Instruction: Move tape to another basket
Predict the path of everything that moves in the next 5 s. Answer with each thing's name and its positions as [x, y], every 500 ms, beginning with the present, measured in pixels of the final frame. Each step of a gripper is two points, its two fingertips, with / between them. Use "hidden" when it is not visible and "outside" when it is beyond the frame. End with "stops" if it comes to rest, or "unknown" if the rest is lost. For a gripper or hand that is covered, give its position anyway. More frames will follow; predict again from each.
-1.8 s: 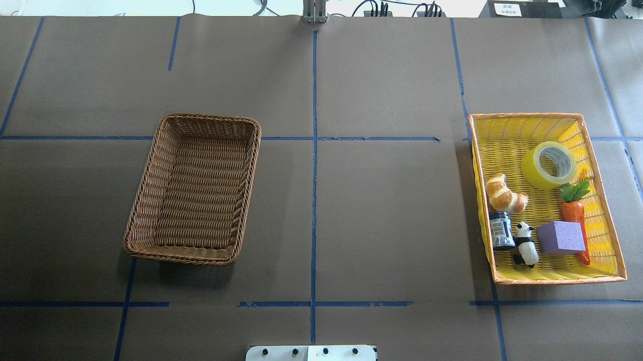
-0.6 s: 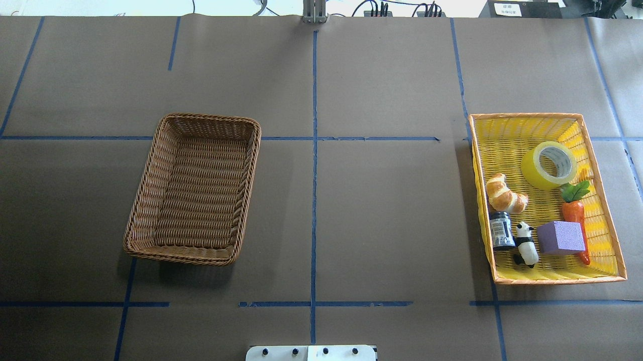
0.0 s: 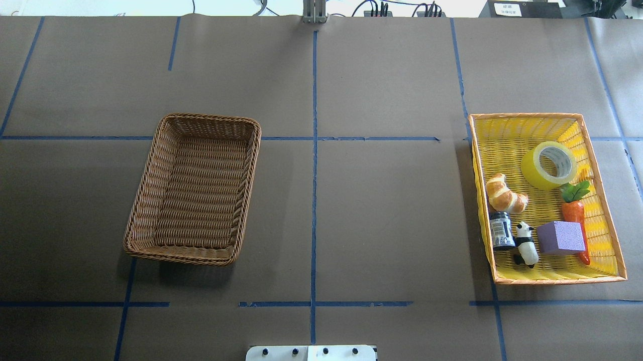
yellow tape roll: [549, 165] [549, 165] [549, 165] [549, 165] [549, 165] [549, 165] [549, 165] [541, 148] [502, 128] [425, 134] [383, 142]
robot's left gripper: outside outside outside outside outside outside outside outside outside outside/[5, 79] [92, 95]/[119, 76]
robot's right gripper: outside outside [620, 155]/outside [578, 158]/[604, 139] [554, 157]/[579, 141] [550, 161]/[570, 147] [551, 161]/[562, 154] [551, 143]/[556, 140] [516, 129]/[522, 130] [440, 142]/[446, 146] [396, 155]/[402, 160]

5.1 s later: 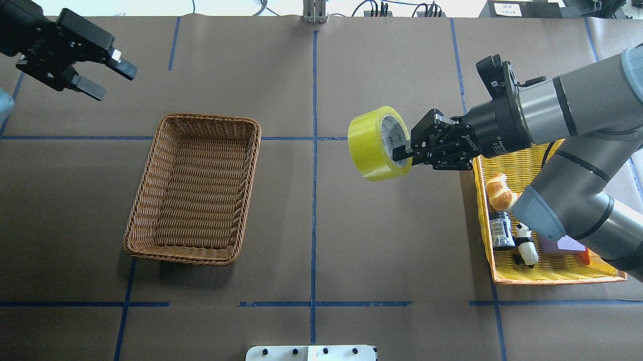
yellow tape roll: [380, 143] [377, 147] [377, 146] [360, 156] [351, 162] [344, 167] [340, 171] [336, 170] [330, 166] [284, 154] [222, 148]
robot's left gripper: [105, 96]/[133, 77] [180, 102]/[209, 83] [261, 133]/[273, 87] [296, 154]/[297, 102] [320, 156]/[314, 100] [332, 164]/[320, 108] [342, 162]/[333, 124] [342, 147]/[342, 147] [328, 139]/[328, 139] [278, 131]/[278, 131] [239, 131]/[239, 131]
robot's right gripper: [394, 157]/[400, 162] [390, 162]/[394, 168] [388, 162]/[392, 169] [367, 175]/[369, 182] [358, 181]/[360, 189] [353, 186]/[355, 194] [347, 190]/[349, 198] [348, 179]/[355, 208] [368, 168]/[374, 207] [436, 109]/[436, 151] [499, 101]/[506, 134]

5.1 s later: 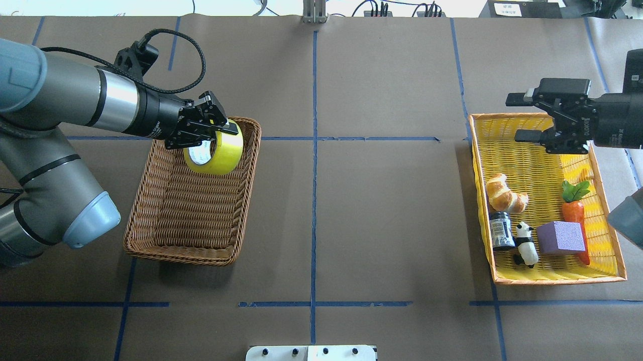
yellow tape roll: [213, 147] [199, 161] [196, 190] [197, 194] stops
robot's left gripper: [234, 134]/[234, 134] [219, 161]/[219, 161] [219, 183]/[220, 183] [220, 190]/[221, 189] [210, 183]/[225, 177] [139, 140]/[178, 133] outside/[18, 90] outside outside outside outside
robot's right gripper: [506, 101]/[514, 133] [545, 101]/[565, 123] [559, 112]/[583, 127] [557, 115]/[582, 129] [557, 115]/[582, 130] [574, 121]/[601, 133] outside outside outside stops

